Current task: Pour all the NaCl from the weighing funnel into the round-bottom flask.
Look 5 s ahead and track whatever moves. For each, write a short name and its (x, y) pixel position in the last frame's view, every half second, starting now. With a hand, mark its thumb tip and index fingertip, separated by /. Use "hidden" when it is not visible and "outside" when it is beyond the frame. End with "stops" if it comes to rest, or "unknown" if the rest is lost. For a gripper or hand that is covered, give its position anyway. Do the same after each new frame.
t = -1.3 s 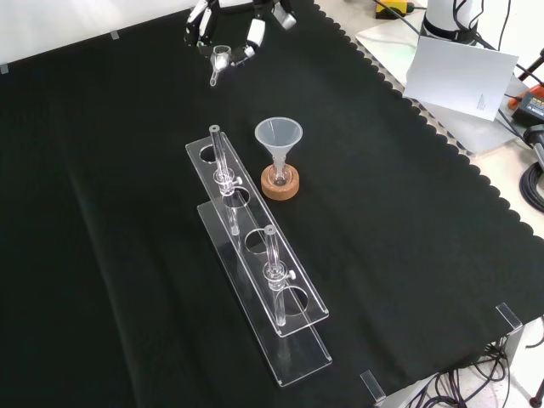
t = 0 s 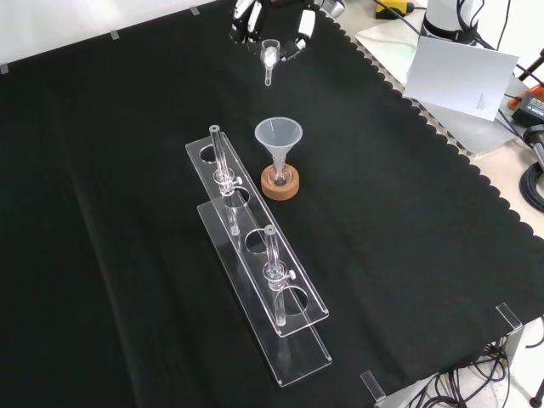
glass weighing funnel: (269, 59) (271, 71) (273, 83) (275, 91) stops
white NaCl powder: (270, 56) (272, 68) (273, 79) (275, 87) (275, 89) (276, 90) (277, 94) (277, 98) (277, 99) (277, 115) (279, 178)
five-fingered robot hand: (282, 59)/(255, 51) (284, 69)/(256, 60) (285, 80)/(256, 70) (287, 88)/(258, 78) (288, 90)/(259, 82) stops

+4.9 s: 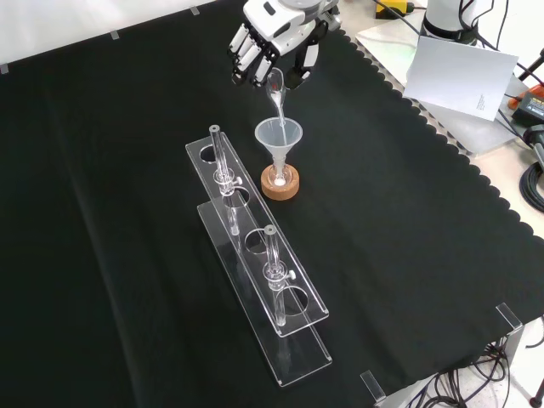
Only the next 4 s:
glass weighing funnel: (276, 92) (276, 92) (275, 91) (277, 94) (278, 96) (280, 99) (278, 97) (273, 91) (267, 85)
five-fingered robot hand: (288, 86)/(258, 84) (288, 85)/(258, 84) (286, 84)/(257, 85) (288, 86)/(259, 88) (290, 88)/(261, 90) (292, 90)/(263, 93) (290, 88)/(260, 91) (285, 84)/(254, 83) (280, 79)/(248, 75)

